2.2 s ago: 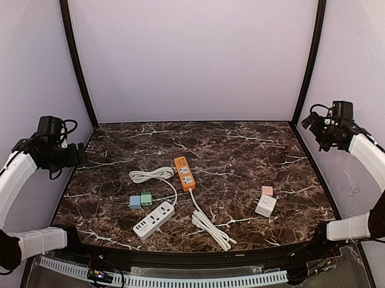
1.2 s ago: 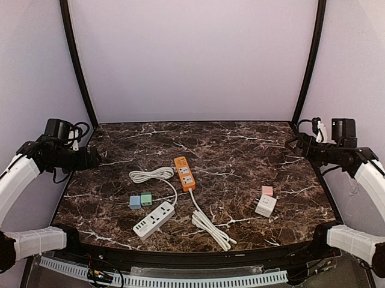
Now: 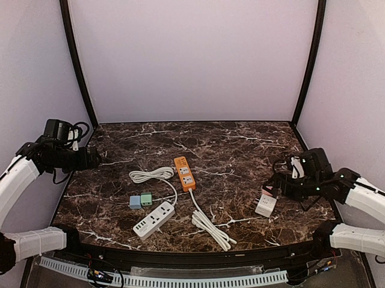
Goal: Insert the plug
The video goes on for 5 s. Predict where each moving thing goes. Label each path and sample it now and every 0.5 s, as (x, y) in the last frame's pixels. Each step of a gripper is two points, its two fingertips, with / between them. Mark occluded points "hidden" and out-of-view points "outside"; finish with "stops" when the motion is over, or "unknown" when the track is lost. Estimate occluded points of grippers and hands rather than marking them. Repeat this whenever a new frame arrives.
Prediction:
white cube adapter: (266, 206) (266, 206) (266, 206) (266, 205) (263, 195) (250, 171) (221, 142) (203, 118) (188, 99) (180, 103) (178, 104)
robot's left gripper: (80, 164)/(101, 160) (80, 164)/(101, 160) (80, 164)/(102, 160) (80, 164)/(102, 160) (80, 164)/(102, 160) (99, 168)/(116, 162) (118, 158)/(132, 144) (134, 141)/(139, 115) (154, 122)/(153, 93) (161, 117)/(161, 90) (168, 118)/(168, 92)
robot's right gripper: (264, 186)/(282, 192) (260, 198)/(280, 207) (260, 200)/(279, 208) (259, 200)/(274, 207) (260, 196)/(273, 201) (247, 168)/(259, 172) (218, 143)/(231, 139) (195, 120)/(209, 112) (179, 103)/(197, 98) (171, 108)/(189, 102) (169, 109)/(187, 103)

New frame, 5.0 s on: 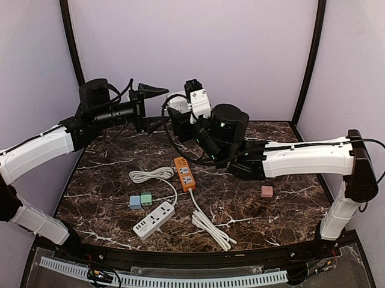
white cube adapter: (178, 104) (178, 104) (177, 104) (177, 105) (177, 109) (179, 111) (184, 113) (188, 116) stops
robot's left gripper: (169, 118)/(168, 92) (175, 113)/(174, 96) (174, 112)/(173, 95) (170, 111)/(170, 95) (175, 120)/(176, 107) (176, 117)/(175, 106) (181, 120)/(179, 108) (187, 124)/(184, 112) (187, 122)/(184, 109) (188, 123)/(185, 110) (189, 124)/(187, 112)
robot's right gripper: (169, 109)/(187, 103) (167, 109)/(185, 103) (162, 115)/(191, 103) (192, 128)/(217, 119) (203, 128)/(224, 131) (207, 119)/(218, 133) (201, 103)/(203, 124) (199, 102)/(202, 124) (195, 105)/(199, 127) (192, 106)/(196, 126) (189, 108)/(193, 126)

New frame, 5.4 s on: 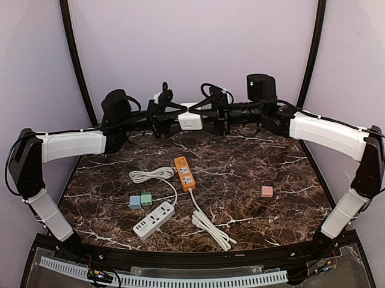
white cube adapter: (191, 116) (191, 117) (194, 125) (195, 137) (181, 160) (174, 175) (174, 188) (170, 199) (169, 200) (168, 201) (167, 203)
robot's left gripper: (189, 124)/(187, 112) (190, 131)/(187, 111) (176, 141)/(179, 122) (138, 153)/(154, 138) (97, 174)/(118, 167) (85, 181)/(108, 179) (82, 176)/(105, 174) (86, 171)/(109, 172) stops
robot's right gripper: (190, 112)/(193, 125) (190, 113)/(193, 126) (192, 122)/(197, 133) (194, 139)/(202, 144) (175, 163)/(186, 159) (168, 179)/(182, 173) (167, 196)/(181, 189) (165, 204)/(178, 196) (163, 205)/(176, 198) (162, 206)/(175, 199) (161, 209)/(174, 201)

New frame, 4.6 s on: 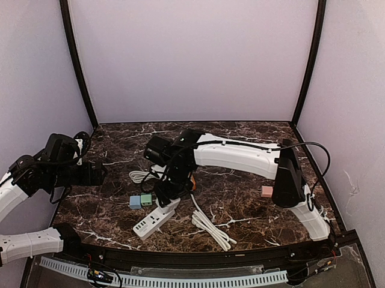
white cube adapter: (168, 202) (167, 203) (167, 204) (167, 205) (170, 206) (171, 205) (171, 205) (178, 206) (189, 208) (187, 208) (185, 207)
white power strip: (154, 220) (154, 220) (154, 220) (154, 220) (157, 222) (158, 222) (158, 222) (166, 223) (177, 225) (175, 225) (172, 223)
robot's left gripper: (83, 171)/(107, 172) (83, 171)/(106, 171) (83, 171)/(106, 171) (82, 170)/(105, 171) (82, 170)/(105, 170) (82, 170)/(105, 170) (82, 170)/(105, 170) (89, 173)/(112, 174) (100, 175)/(122, 177) (98, 174)/(120, 176) (96, 174)/(119, 176)
robot's right gripper: (162, 206)/(175, 199) (161, 209)/(174, 201) (161, 208)/(175, 201) (162, 210)/(175, 202) (165, 211)/(178, 202) (166, 210)/(179, 201) (166, 211)/(178, 201) (169, 212)/(181, 202) (187, 213)/(199, 202) (183, 214)/(194, 204) (180, 214)/(192, 204)

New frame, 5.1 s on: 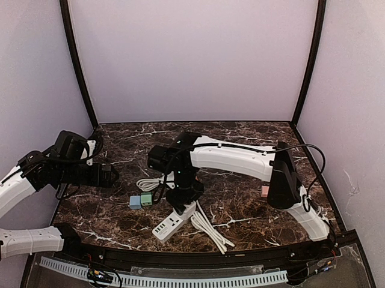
robot's left gripper: (96, 174)/(118, 176) (96, 174)/(118, 176) (95, 173)/(118, 175) (95, 173)/(117, 175) (94, 172)/(116, 174) (93, 172)/(116, 174) (93, 172)/(116, 174) (93, 170)/(116, 172) (108, 178)/(127, 179) (115, 196)/(132, 197) (122, 203)/(138, 202)
robot's right gripper: (180, 214)/(191, 204) (179, 214)/(191, 205) (179, 218)/(192, 208) (180, 218)/(192, 209) (178, 216)/(190, 206) (163, 214)/(186, 199) (170, 181)/(198, 170) (207, 176)/(236, 170) (231, 180)/(259, 180) (234, 179)/(262, 182) (234, 178)/(260, 183)

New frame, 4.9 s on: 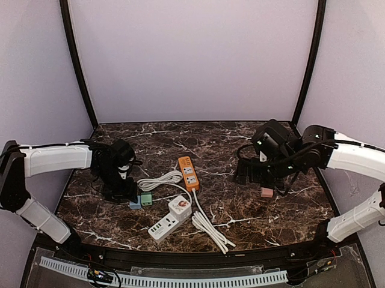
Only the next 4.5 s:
blue plug: (135, 202) (135, 202) (133, 202) (132, 202) (132, 202) (134, 198) (139, 178) (149, 148) (156, 131) (156, 123)
robot's left gripper: (121, 202)/(137, 202) (126, 202)/(141, 202) (125, 201)/(138, 201) (126, 202)/(139, 202) (128, 201)/(141, 201) (130, 200)/(140, 201) (136, 173)/(146, 171) (146, 146)/(155, 139) (157, 130)/(163, 118) (157, 124)/(161, 112)
robot's right gripper: (234, 179)/(261, 184) (236, 178)/(262, 184) (239, 179)/(265, 185) (239, 179)/(265, 185) (241, 180)/(266, 187) (243, 180)/(268, 187) (233, 154)/(255, 166) (215, 117)/(237, 128) (180, 116)/(203, 120) (155, 115)/(175, 118)

